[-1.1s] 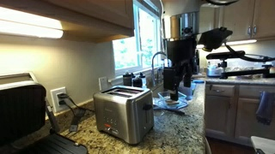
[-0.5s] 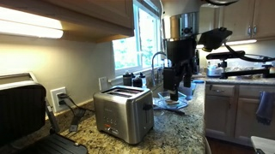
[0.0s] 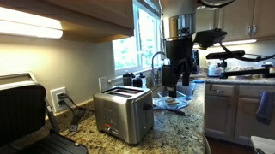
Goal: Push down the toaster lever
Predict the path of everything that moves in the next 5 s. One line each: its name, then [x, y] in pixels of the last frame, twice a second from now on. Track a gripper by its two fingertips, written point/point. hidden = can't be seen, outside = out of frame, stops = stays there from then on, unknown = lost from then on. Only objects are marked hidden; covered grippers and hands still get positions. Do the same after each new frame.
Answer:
black toaster lever: [147, 107] [147, 107] [147, 107] [147, 107] [147, 107] [147, 107] [147, 109] [147, 116] [147, 120] stops
gripper: [185, 86]/[173, 96] [170, 86]/[160, 92] [159, 93]/[150, 98] [159, 95]/[149, 100] [160, 97]/[151, 104] [150, 101]/[146, 105] [148, 107]/[148, 107] [150, 116]/[150, 116] [150, 118]/[149, 118] [150, 112]/[149, 112] [154, 97]/[152, 99]

